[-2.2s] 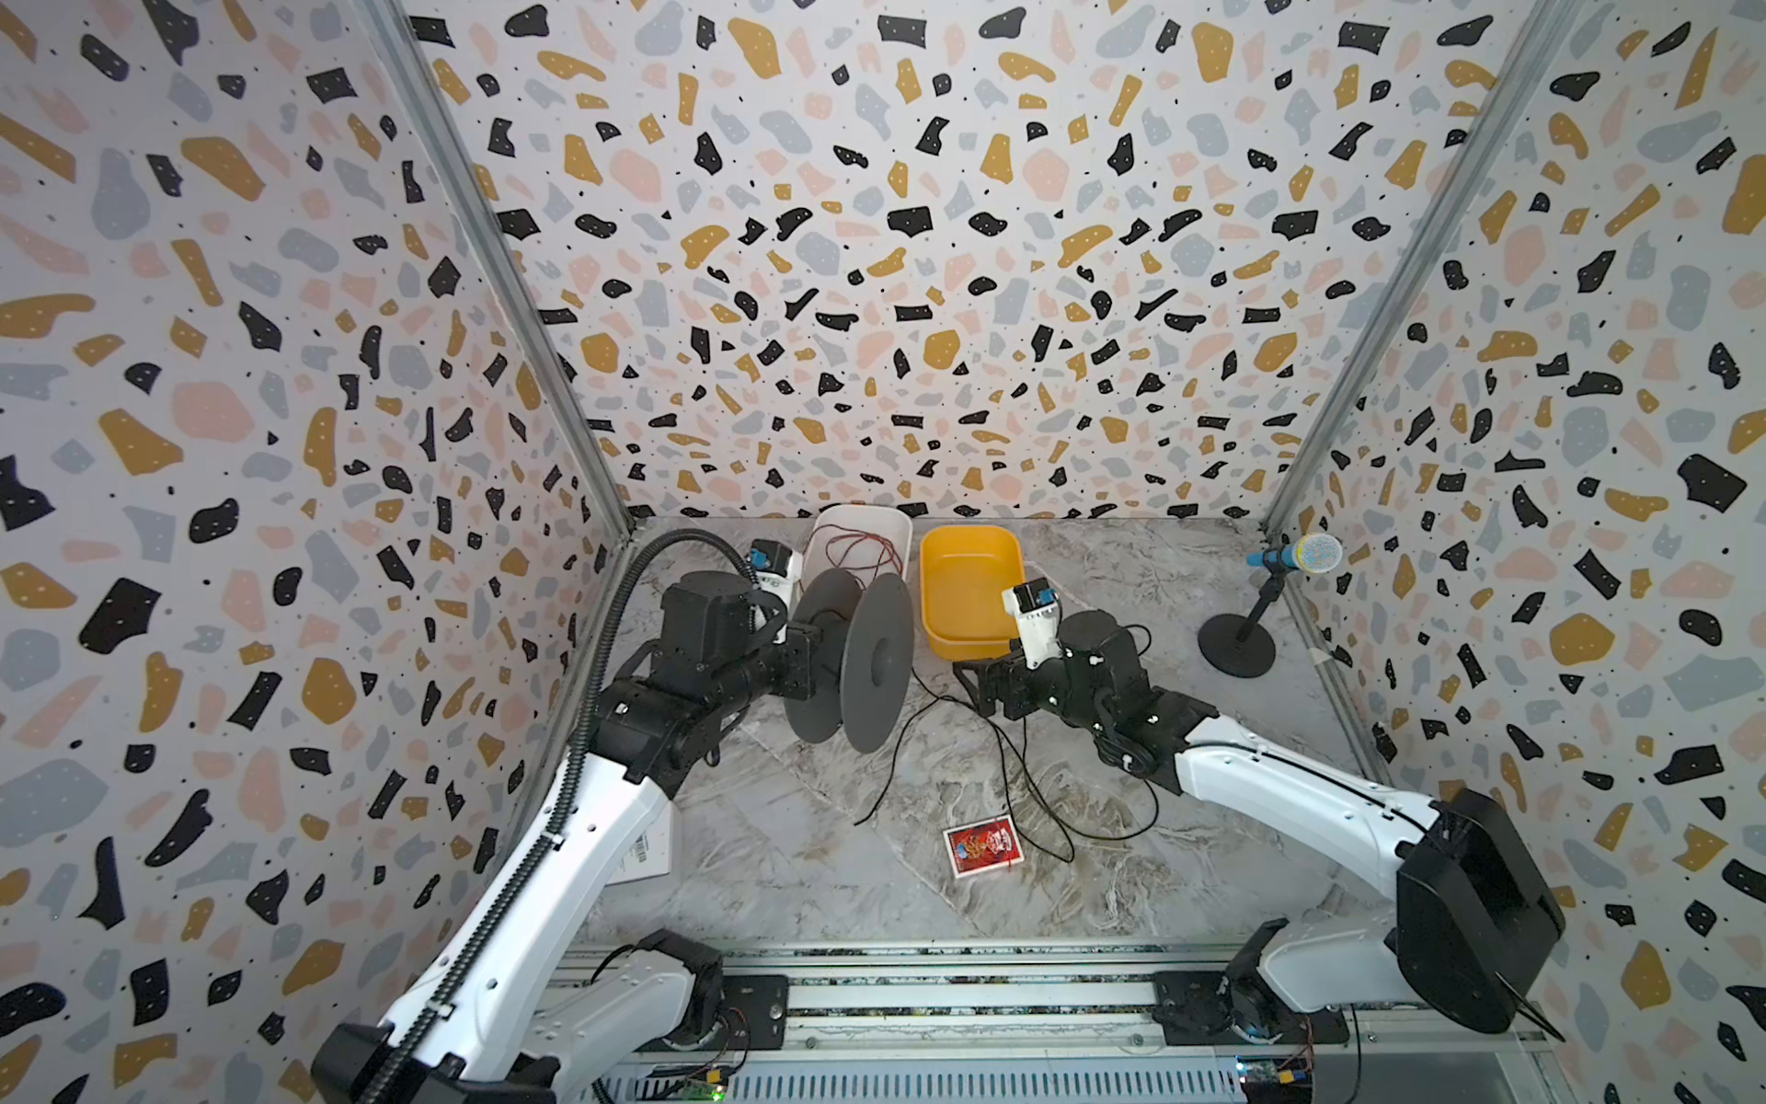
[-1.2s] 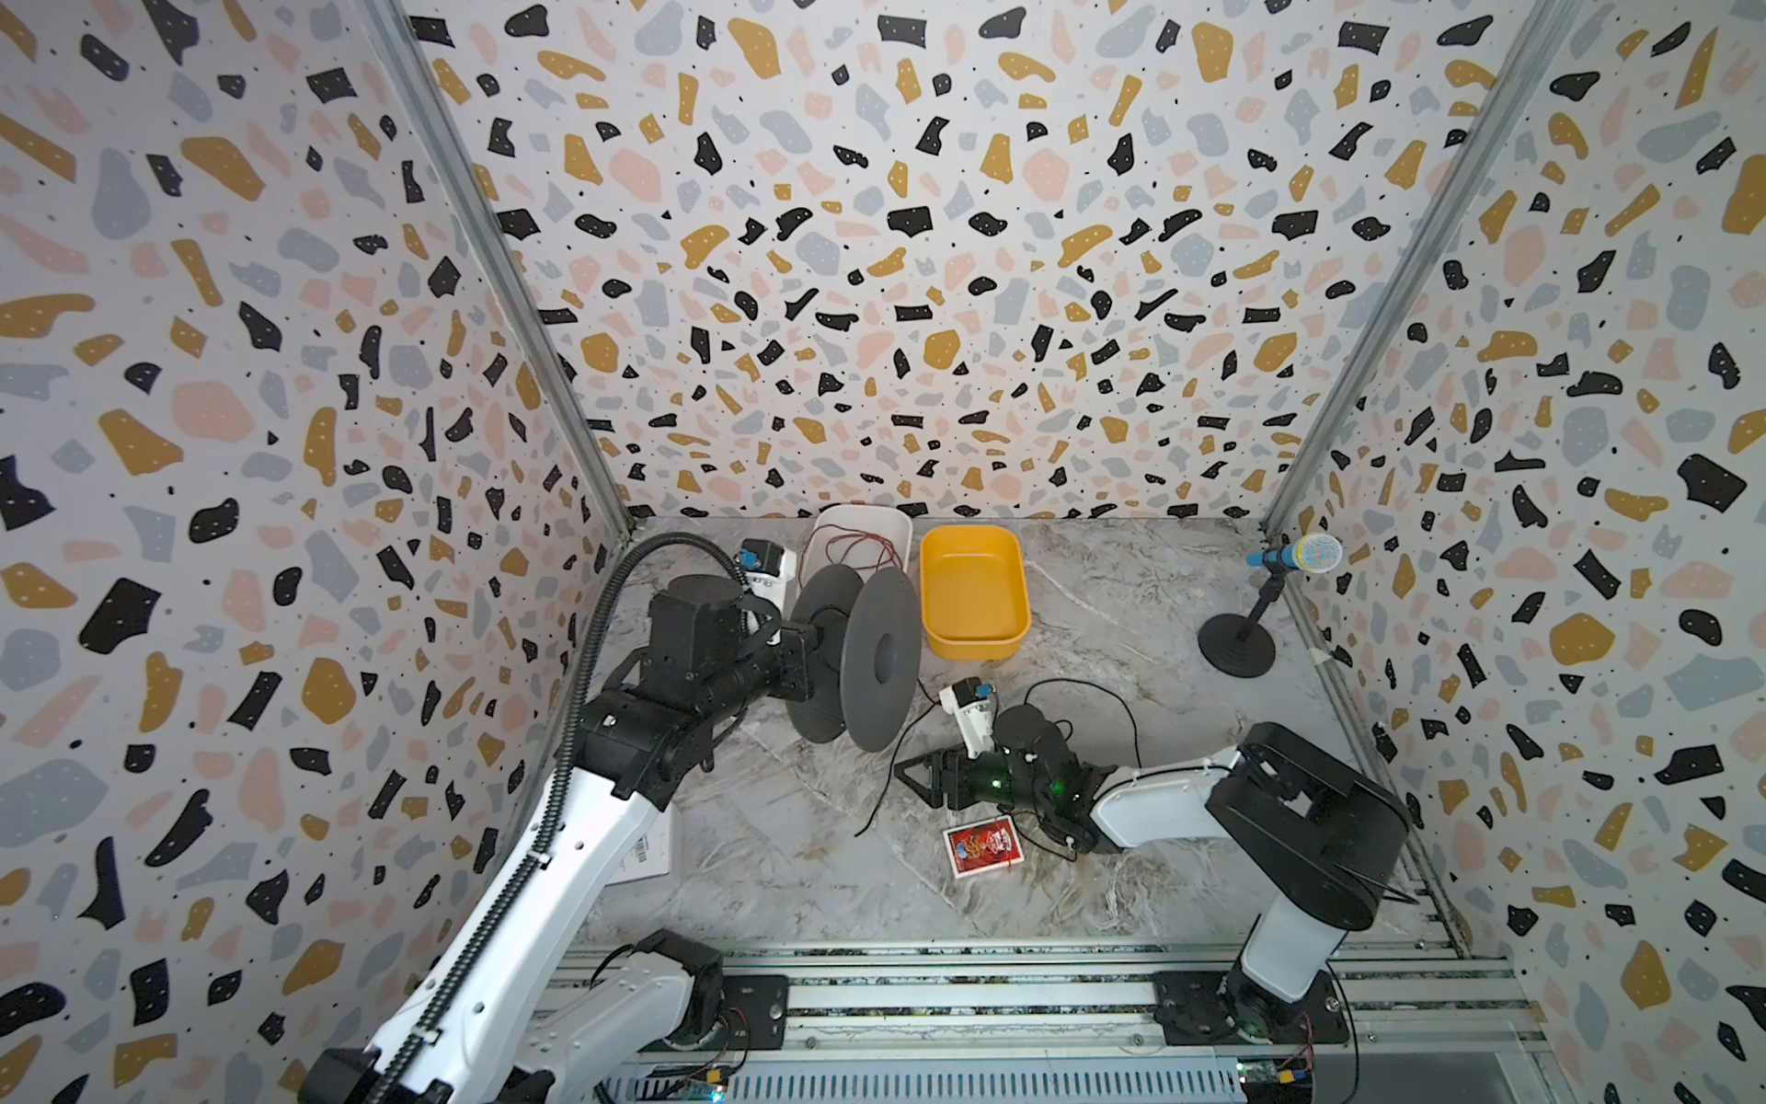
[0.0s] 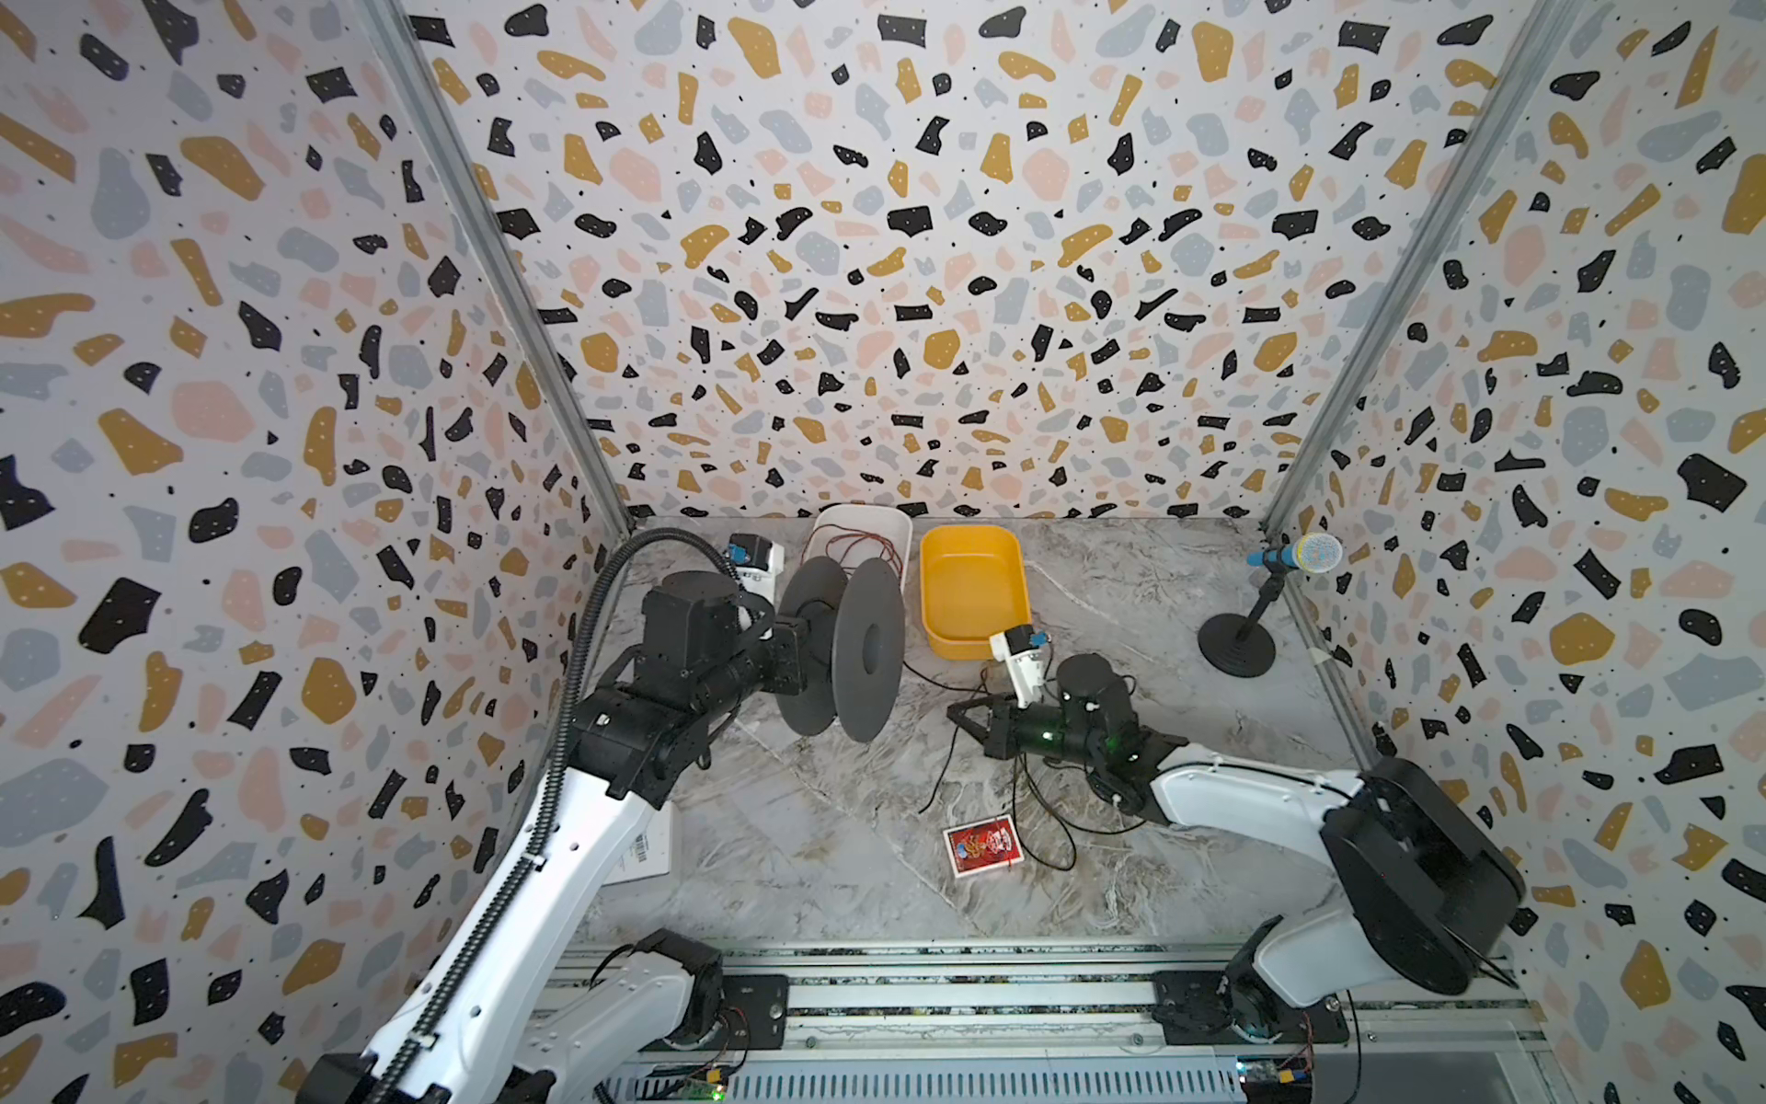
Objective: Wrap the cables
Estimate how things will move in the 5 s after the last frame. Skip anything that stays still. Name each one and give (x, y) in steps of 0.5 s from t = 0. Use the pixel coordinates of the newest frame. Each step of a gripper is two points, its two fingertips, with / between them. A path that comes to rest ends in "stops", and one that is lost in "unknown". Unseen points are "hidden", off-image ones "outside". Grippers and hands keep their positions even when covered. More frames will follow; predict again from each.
grey cable spool: (839, 649) (817, 613) (794, 605) (797, 606) (822, 614) (838, 626) (841, 629) (844, 635) (840, 630) (828, 616) (818, 614)
black cable: (1024, 762) (1071, 701) (1078, 718) (1077, 721) (1067, 711) (1067, 704) (1069, 704) (1071, 704) (1069, 703) (1066, 699) (1051, 709)
robot's left gripper: (807, 622)/(808, 622) (782, 593)/(783, 593) (766, 590)/(766, 590) (763, 585)/(764, 585) (790, 589)/(791, 589) (801, 601)/(802, 601) (805, 604)/(806, 604) (806, 609)/(806, 609) (805, 610)/(805, 610) (795, 604)/(795, 604) (779, 603)/(780, 602)
robot's right gripper: (949, 712)/(951, 711) (1134, 647)/(1136, 648) (1299, 680)/(1301, 682) (1262, 690)/(1296, 733) (1157, 679)/(1200, 694) (1009, 700)/(1054, 679) (953, 689)/(991, 652) (917, 668)/(945, 629) (909, 663)/(911, 660) (916, 695)/(917, 693) (885, 745)/(887, 743)

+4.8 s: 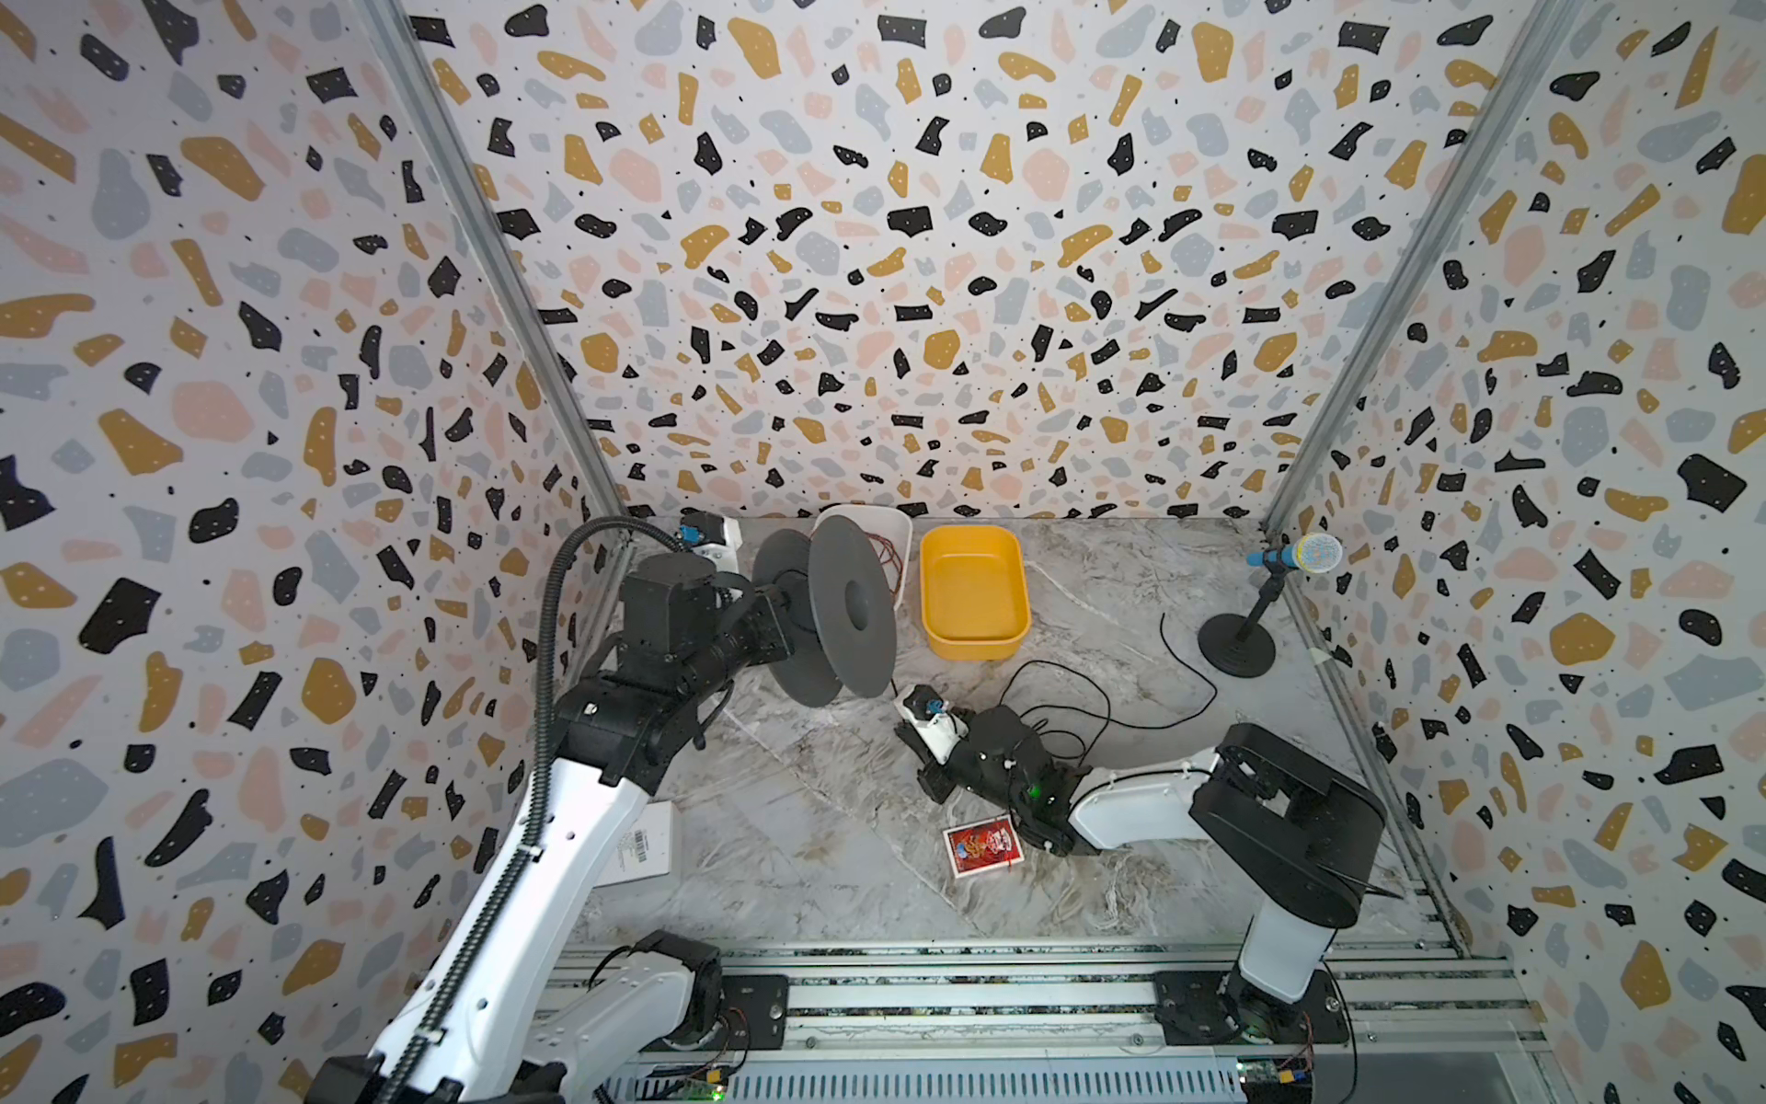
grey cable spool: (822, 610) (809, 621) (800, 631) (809, 646) (816, 642) (813, 656) (807, 676) (801, 684) (808, 651) (812, 626) (811, 618)
black cable: (1060, 707) (1035, 714) (1015, 720) (1002, 714) (981, 712) (958, 684) (920, 690) (908, 705) (922, 697) (930, 688) (935, 679)
robot's left gripper: (784, 594)/(785, 594) (752, 614)/(752, 614) (765, 624)/(766, 624) (774, 634)/(775, 634) (783, 624)/(783, 624) (774, 614)/(775, 614) (785, 650)/(786, 650) (786, 655)/(786, 655) (788, 627)/(789, 627) (785, 595)/(786, 595) (784, 590)/(785, 590)
robot's right gripper: (896, 731)/(898, 729) (856, 739)/(858, 737) (842, 725)/(844, 723) (846, 705)/(848, 702) (854, 659)/(856, 657) (838, 631)/(840, 628) (874, 584)/(885, 574) (886, 576)/(895, 568) (904, 736)/(932, 699) (866, 763)/(885, 717) (822, 727)/(840, 686)

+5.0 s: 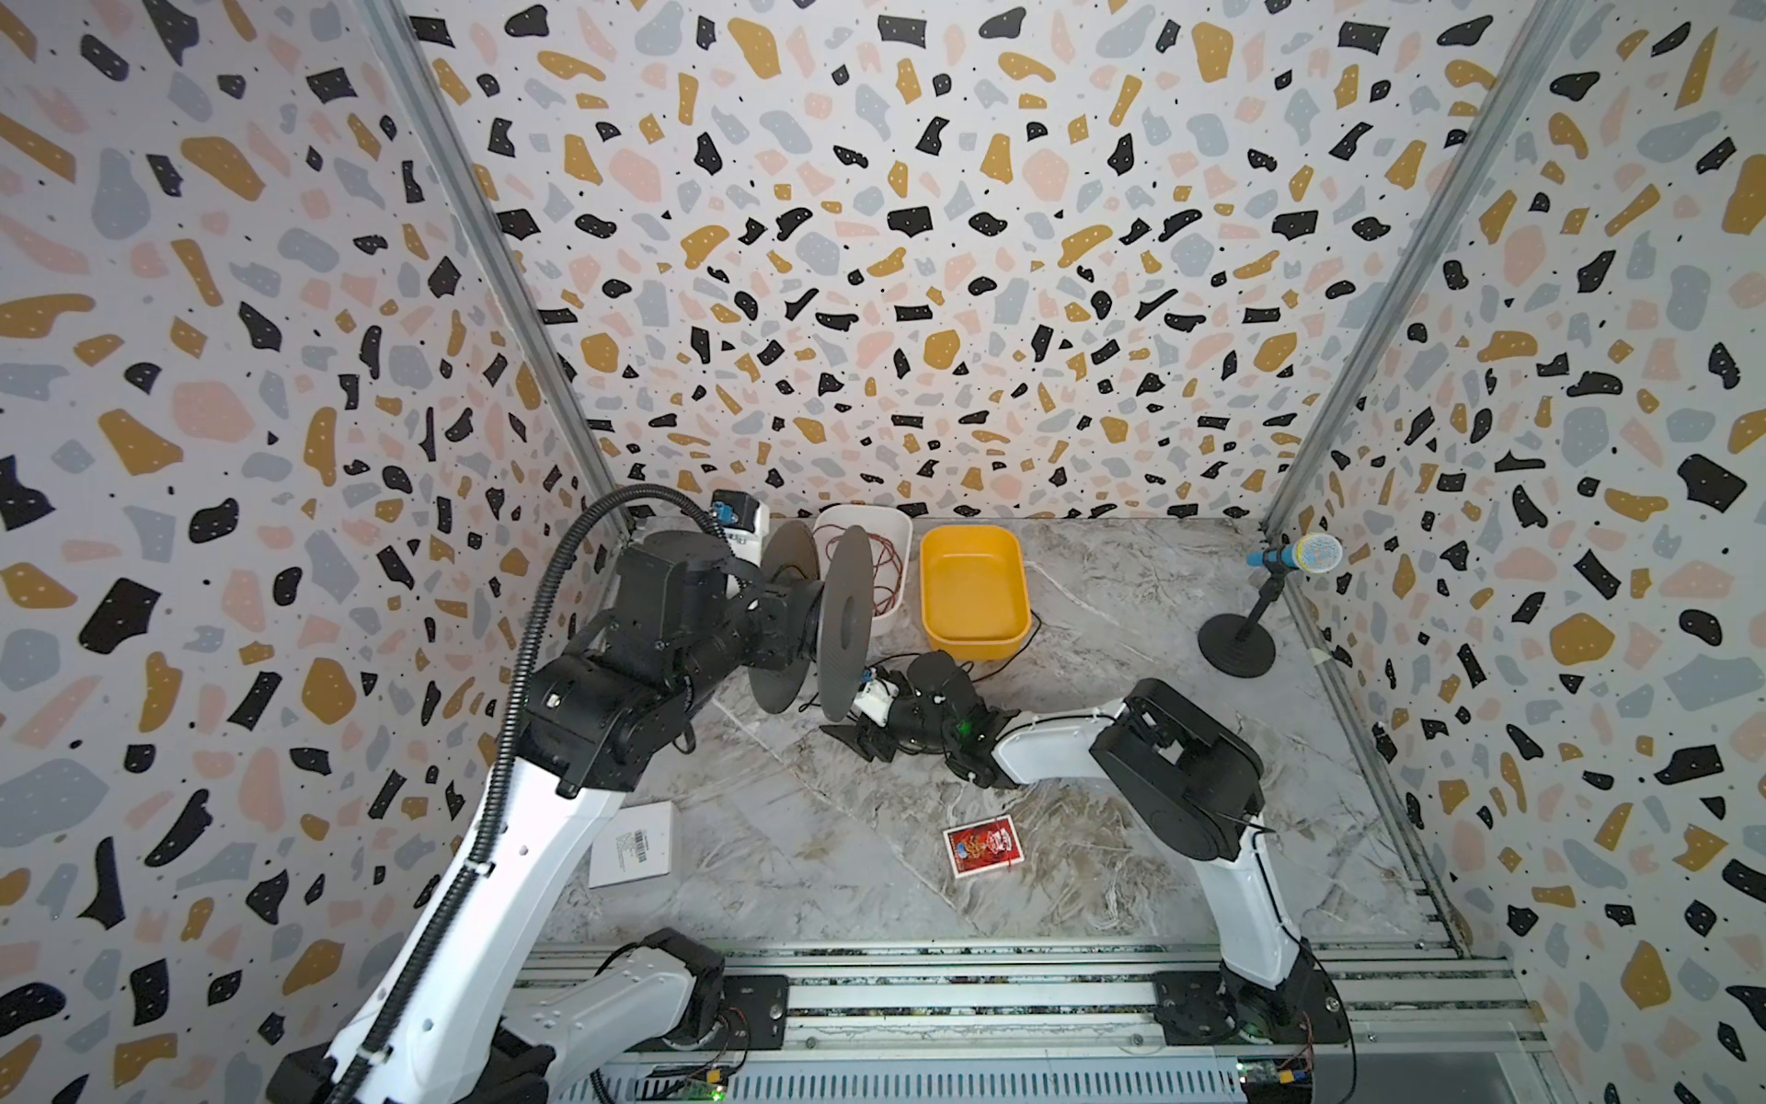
grey cable spool: (811, 618) (809, 609) (801, 618) (794, 635) (800, 658) (827, 662) (846, 660) (855, 646) (861, 631) (855, 620) (850, 617)
black cable: (935, 679) (935, 677) (921, 707) (932, 720) (952, 680) (946, 633) (992, 654) (984, 682) (981, 694) stops
robot's left gripper: (784, 590)/(785, 590) (778, 580)/(779, 580) (763, 578)/(764, 578) (760, 610)/(760, 610) (769, 631)/(769, 631) (801, 637)/(801, 637) (824, 622)/(824, 622) (833, 611)/(833, 611) (833, 594)/(834, 594) (820, 591)/(821, 591) (812, 587)/(813, 587)
robot's right gripper: (822, 727)/(840, 686) (829, 717)/(832, 713) (846, 752)/(847, 749) (877, 735)/(878, 733) (898, 615)/(900, 612) (886, 565)/(888, 563) (943, 653)/(956, 646) (962, 667)/(996, 641) (988, 734)/(1025, 723) (943, 716)/(971, 712) (925, 733)/(959, 715)

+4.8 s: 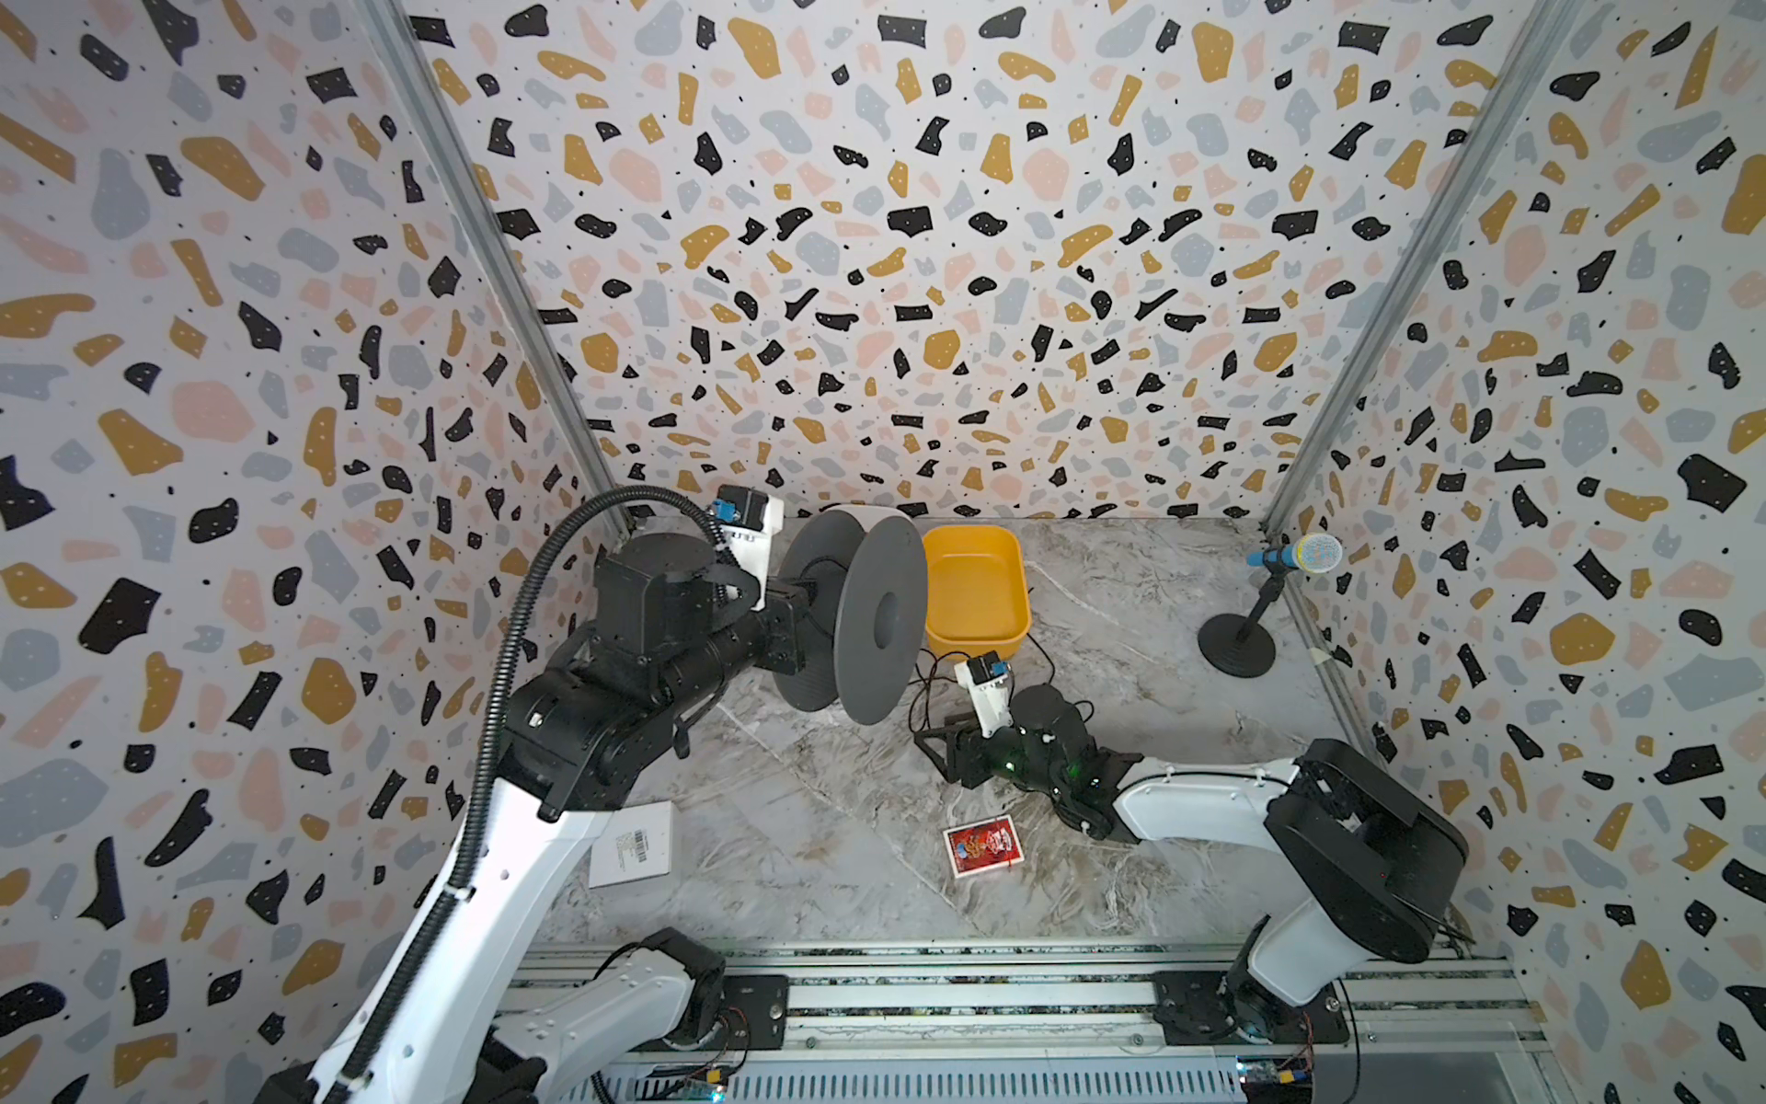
grey cable spool: (850, 615) (850, 618) (853, 610) (833, 589) (793, 566) (742, 550) (794, 567) (839, 580) (842, 582) (840, 562) (775, 549)
black cable: (974, 693) (974, 690) (974, 687) (990, 662) (1036, 627) (1055, 636) (1002, 671) (1011, 691) (1002, 701) (995, 698) (970, 700)
robot's left gripper: (816, 586)/(816, 586) (814, 587)/(815, 587) (819, 581)/(820, 581) (798, 558)/(798, 558) (758, 539)/(759, 539) (687, 527)/(687, 527) (754, 544)/(754, 544) (798, 554)/(799, 554) (799, 559)/(799, 559) (806, 548)/(807, 548) (732, 526)/(733, 526)
robot's right gripper: (918, 734)/(947, 721) (937, 740)/(971, 713) (926, 746)/(950, 725) (988, 688)/(990, 687) (1129, 641)/(1131, 641) (1249, 651)/(1251, 653) (1222, 646)/(1266, 667) (1028, 701)/(1070, 682) (934, 725)/(964, 695) (914, 713)/(921, 707) (888, 735)/(890, 734)

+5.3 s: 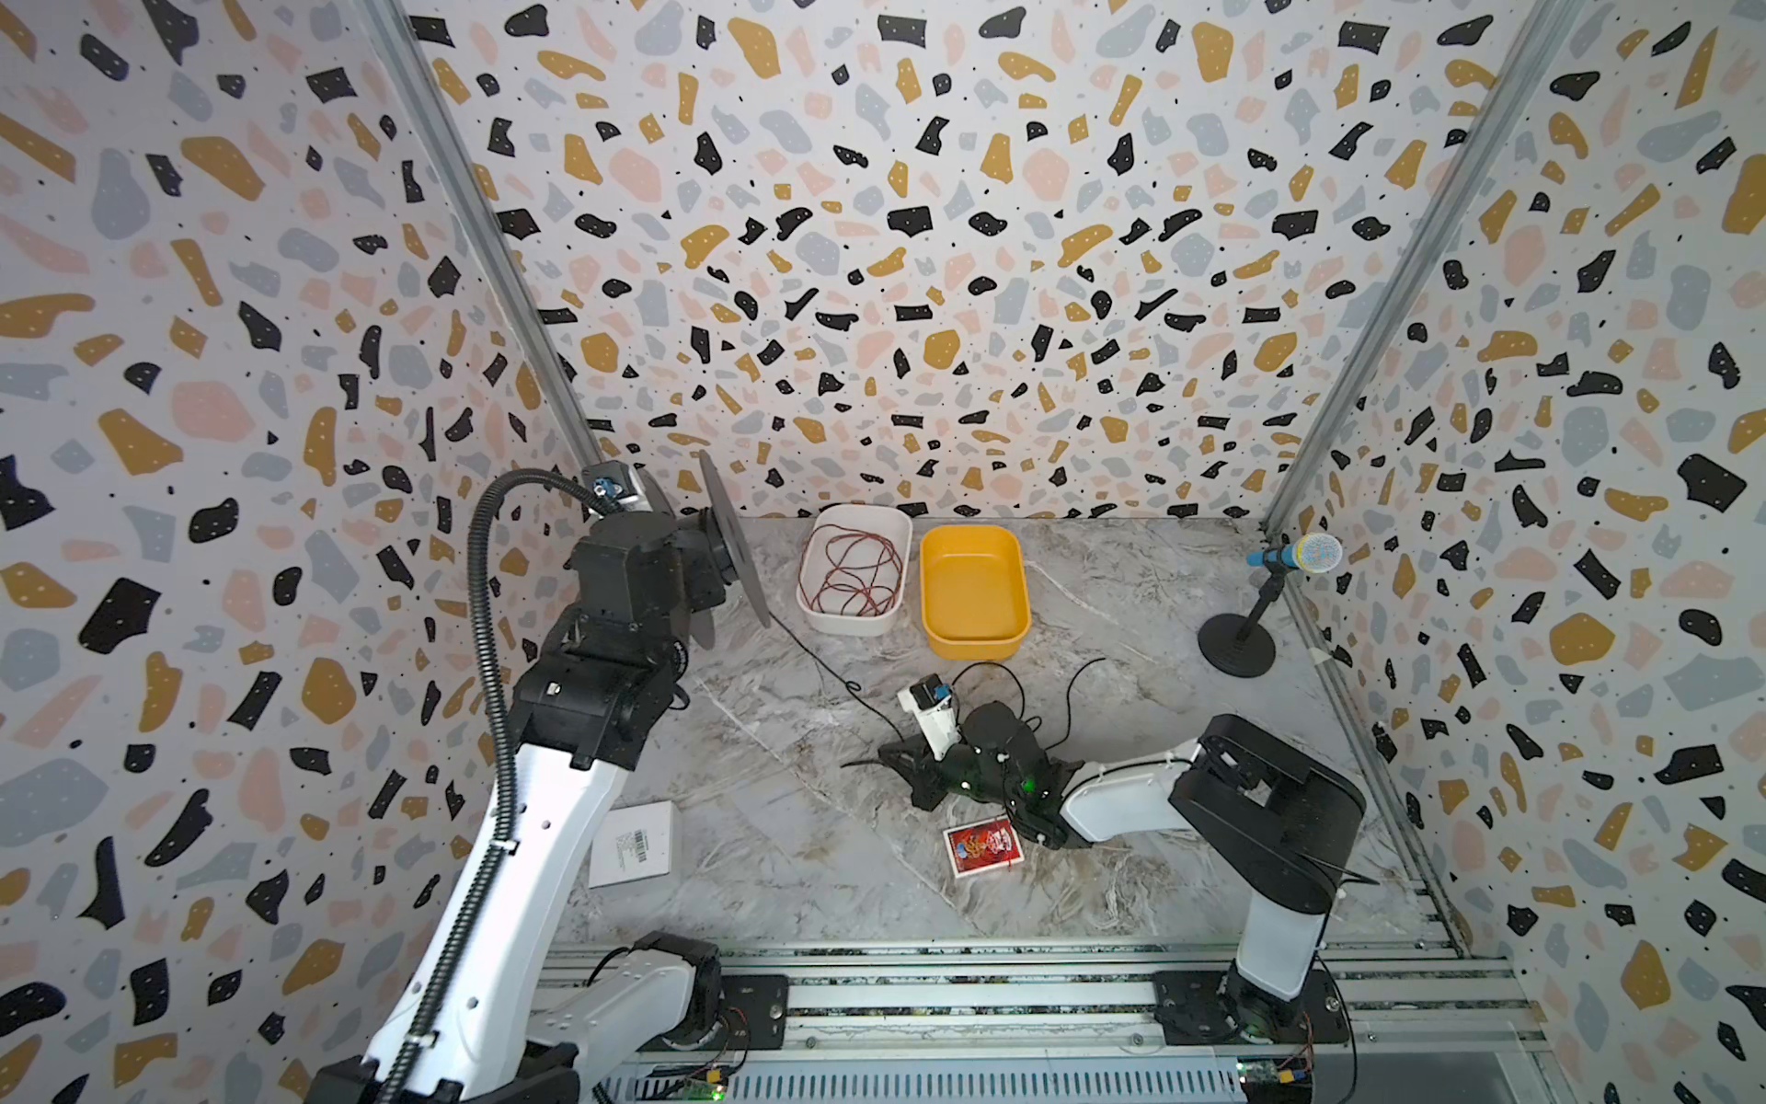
grey cable spool: (706, 546) (684, 571) (745, 604) (782, 630) (819, 655) (851, 662) (873, 642) (888, 609) (884, 579) (868, 540) (860, 535)
black cable: (944, 701) (916, 718) (916, 707) (935, 679) (954, 651) (967, 648) (972, 681) (963, 703) (950, 716) (958, 726) (964, 723)
robot's left gripper: (664, 539)/(665, 539) (650, 561)/(651, 561) (708, 586)/(709, 586) (772, 604)/(773, 604) (810, 636)/(811, 636) (836, 652)/(836, 652) (858, 616)/(858, 616) (855, 573)/(855, 573) (846, 551)/(846, 551) (825, 518)/(825, 518) (817, 516)/(817, 516)
robot's right gripper: (879, 755)/(880, 754) (834, 764)/(836, 762) (856, 698)/(858, 695) (913, 603)/(915, 600) (947, 547)/(949, 545) (960, 548)/(962, 547) (951, 635)/(953, 634) (942, 696)/(964, 672) (986, 695)/(1025, 667) (979, 705)/(1018, 677) (928, 673)/(956, 650)

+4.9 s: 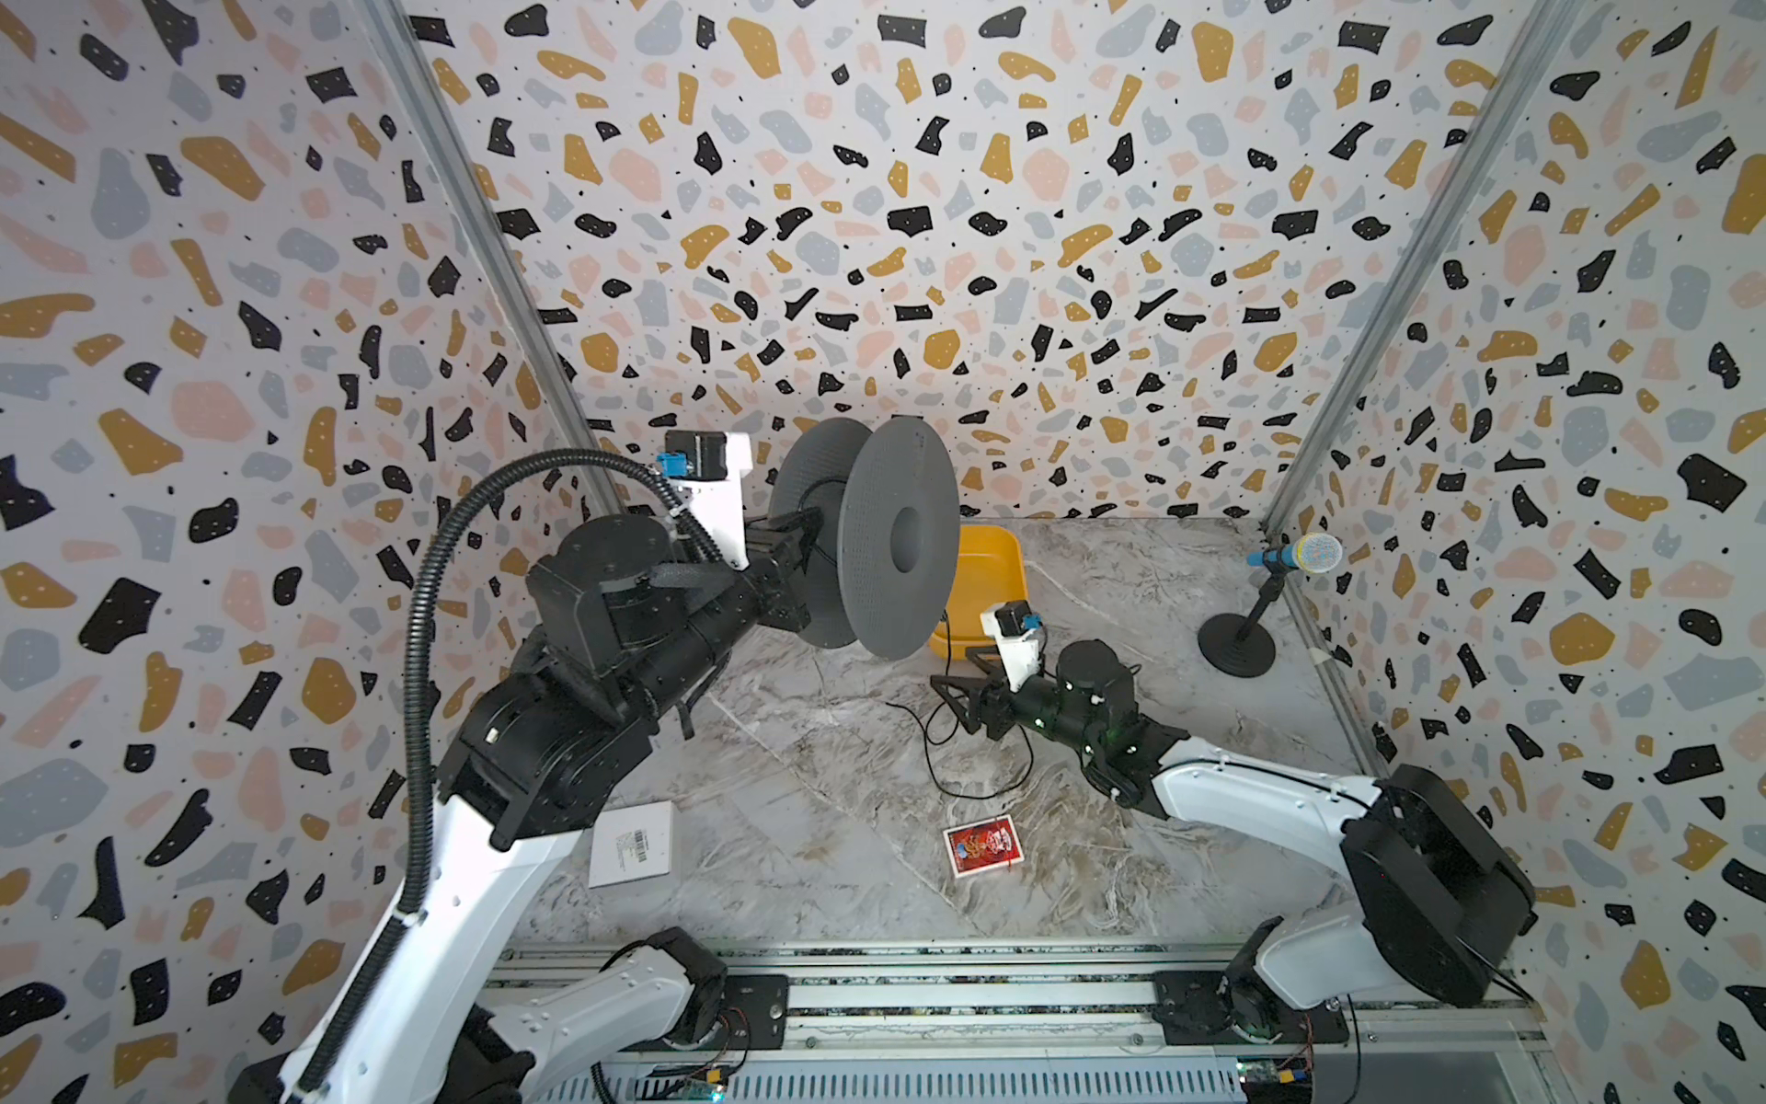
grey cable spool: (864, 535) (833, 531) (822, 539) (830, 544) (820, 545) (825, 558) (830, 572) (826, 572) (811, 590) (790, 633) (806, 651)
black cable: (960, 726) (989, 701) (1028, 689) (1048, 689) (1001, 710) (987, 721) (973, 733) (969, 734) (966, 729) (930, 721) (924, 723)
robot's left gripper: (818, 516)/(819, 516) (782, 512)/(783, 512) (779, 522)/(779, 522) (786, 520)/(787, 520) (780, 529)/(781, 529) (778, 545)/(779, 545) (788, 553)/(788, 553) (788, 553)/(788, 553) (773, 568)/(774, 568) (761, 612)/(762, 612) (782, 628)/(783, 628)
robot's right gripper: (932, 680)/(965, 654) (991, 650)/(993, 648) (1091, 668)/(1093, 668) (1114, 676)/(1116, 677) (1011, 722)/(1023, 716) (959, 713)/(997, 687) (903, 679)/(939, 641) (881, 664)/(882, 663) (833, 737)/(834, 735) (819, 738)/(821, 735) (861, 666)/(863, 664)

